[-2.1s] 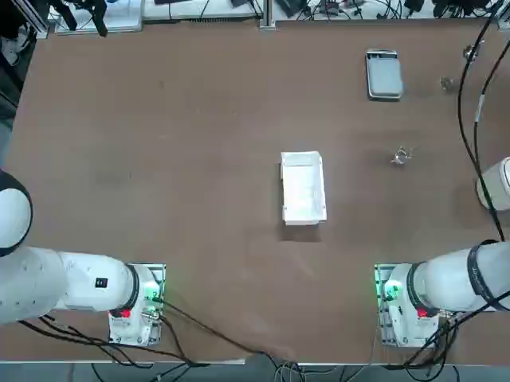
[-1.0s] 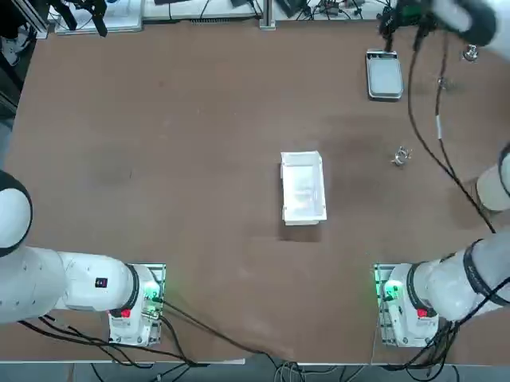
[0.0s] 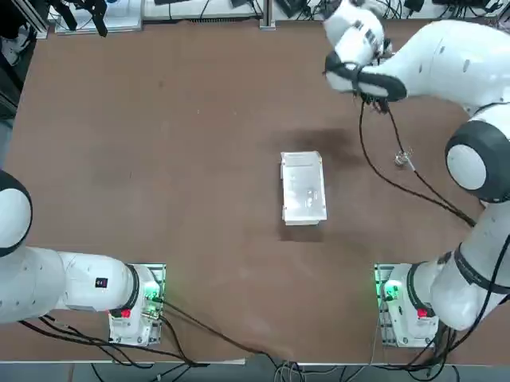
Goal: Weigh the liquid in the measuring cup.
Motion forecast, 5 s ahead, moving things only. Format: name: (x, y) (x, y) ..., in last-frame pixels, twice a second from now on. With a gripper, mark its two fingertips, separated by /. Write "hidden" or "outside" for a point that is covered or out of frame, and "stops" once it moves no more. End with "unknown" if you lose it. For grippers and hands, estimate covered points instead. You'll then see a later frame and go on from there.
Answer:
small clear measuring cup: (402, 156) (402, 156) (402, 156) (402, 156) (402, 156) (402, 156) (402, 156) (402, 156) (402, 154) (402, 143) (403, 130)
right gripper: (369, 103)/(386, 111) (374, 118)/(388, 126) (379, 132)/(390, 141) (384, 144)/(393, 153) (389, 146)/(397, 158) (395, 147)/(401, 162) (400, 148)/(403, 165) (401, 151)/(404, 164) (402, 150)/(404, 161) (401, 139)/(404, 150) (400, 125)/(403, 135)

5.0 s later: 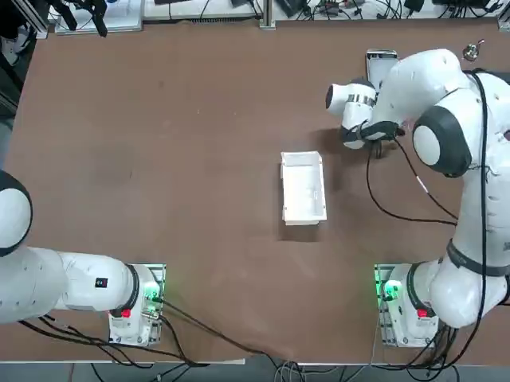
small clear measuring cup: (403, 130) hidden hidden hidden hidden hidden hidden hidden hidden hidden (388, 67)
right gripper: (400, 125)/(403, 135) (396, 103)/(401, 112) (392, 83)/(397, 91) (387, 67)/(394, 75) (386, 64)/(392, 72) (384, 63)/(393, 74) (379, 61)/(392, 73) (370, 62)/(388, 69) (378, 54)/(401, 57) (393, 43)/(419, 42) (408, 33)/(437, 29)

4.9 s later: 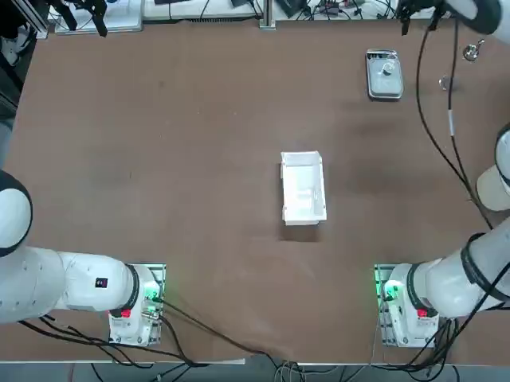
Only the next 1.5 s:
right gripper: (404, 34)/(433, 30) (420, 31)/(451, 26) (444, 25)/(476, 21) (449, 24)/(481, 22)

